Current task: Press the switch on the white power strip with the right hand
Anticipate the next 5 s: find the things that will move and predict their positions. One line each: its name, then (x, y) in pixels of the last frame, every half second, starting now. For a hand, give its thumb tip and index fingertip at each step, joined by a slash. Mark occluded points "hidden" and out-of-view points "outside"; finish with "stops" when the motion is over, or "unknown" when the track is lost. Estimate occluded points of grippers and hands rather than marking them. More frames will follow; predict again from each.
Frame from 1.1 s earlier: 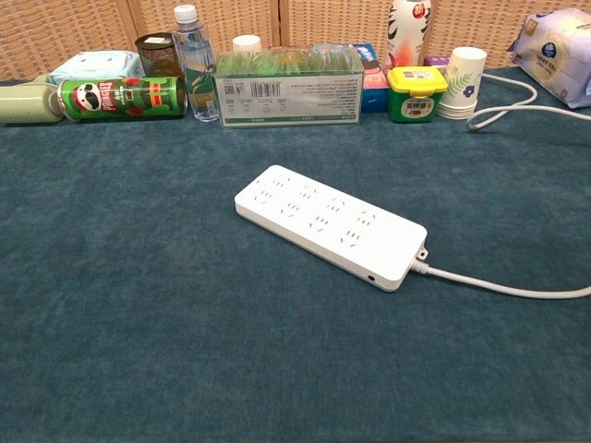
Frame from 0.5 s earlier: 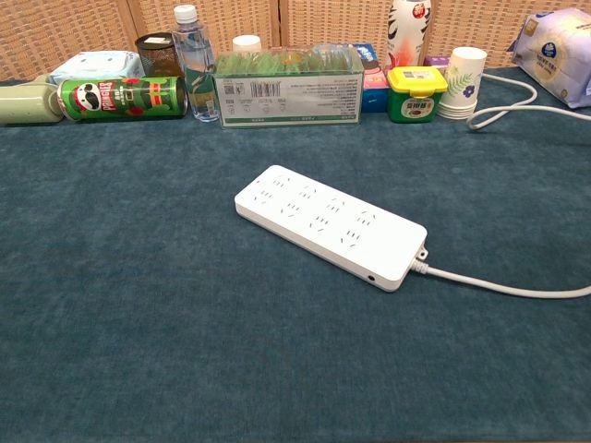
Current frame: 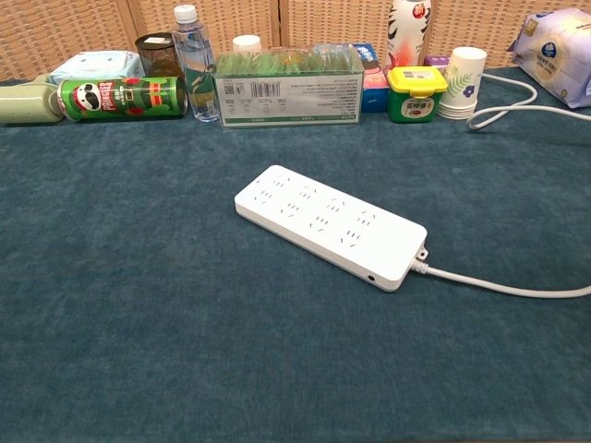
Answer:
right five-fingered robot hand: outside (561, 249)/(496, 229) (478, 228)/(425, 215) (420, 237)/(376, 226) (408, 241)/(370, 232) (414, 246)/(379, 240) (417, 246)/(385, 244) (414, 244)/(384, 245) (410, 223)/(382, 224) (435, 155)/(401, 152) (548, 125)/(515, 118)

